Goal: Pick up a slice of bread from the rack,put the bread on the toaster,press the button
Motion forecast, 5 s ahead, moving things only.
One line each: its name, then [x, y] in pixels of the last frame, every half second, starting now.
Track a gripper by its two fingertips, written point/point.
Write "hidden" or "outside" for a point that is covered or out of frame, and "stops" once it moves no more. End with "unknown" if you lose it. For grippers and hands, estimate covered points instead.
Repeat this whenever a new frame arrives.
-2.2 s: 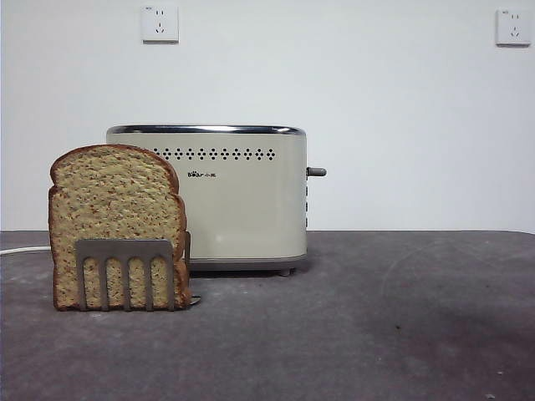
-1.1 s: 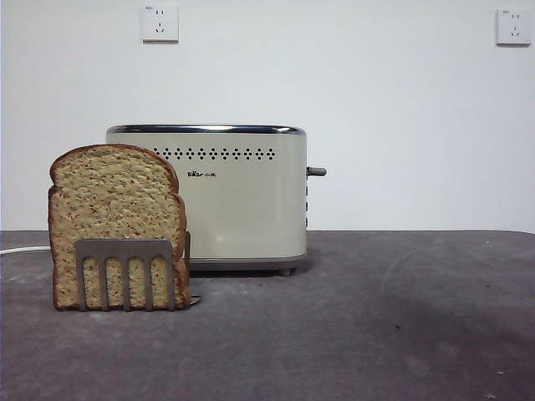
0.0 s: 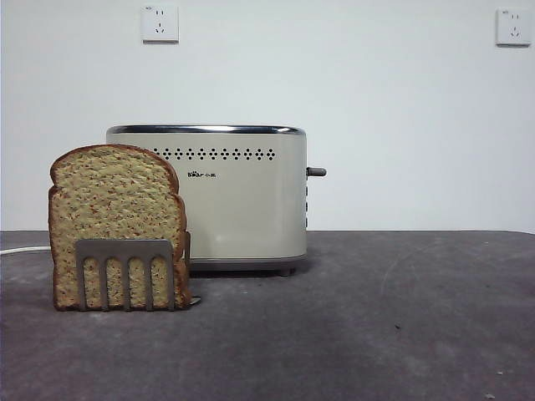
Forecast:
slice of bread: [119, 228] [119, 228] [119, 228] [119, 228] [119, 228] [119, 228] [119, 225] [128, 176] [164, 49] [197, 60] [195, 99]
left gripper: outside outside outside outside outside [93, 123]/[108, 116] [115, 167]/[126, 162] [121, 154]/[126, 150] outside [191, 12]/[194, 9] [193, 59]/[196, 56]

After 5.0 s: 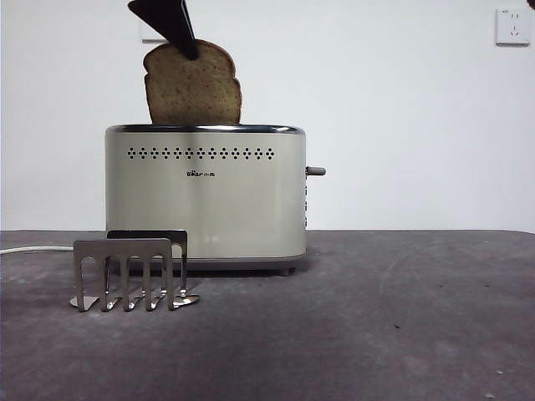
slice of bread: [195, 97] [199, 141] [196, 141] [196, 141] [196, 141] [196, 146] [196, 162] [196, 174] [196, 164] [196, 137] [196, 140]
gray toaster lever: [317, 172] [317, 174] [317, 174] [317, 174] [317, 174] [317, 178] [317, 195] [317, 210] [317, 200] [317, 171] [317, 172]
left gripper: [192, 58]/[196, 55] [203, 87]/[209, 86] [185, 46]/[205, 47] outside outside outside outside outside outside outside outside
right gripper: [528, 2]/[532, 7] [471, 5]/[476, 13] [409, 51]/[413, 57] [357, 104]/[360, 109] [325, 145]/[328, 149] [317, 167]/[320, 172] [313, 184]/[315, 189] [311, 200]/[313, 204] [313, 188]/[316, 192] [336, 110]/[338, 115] [368, 21]/[371, 26]

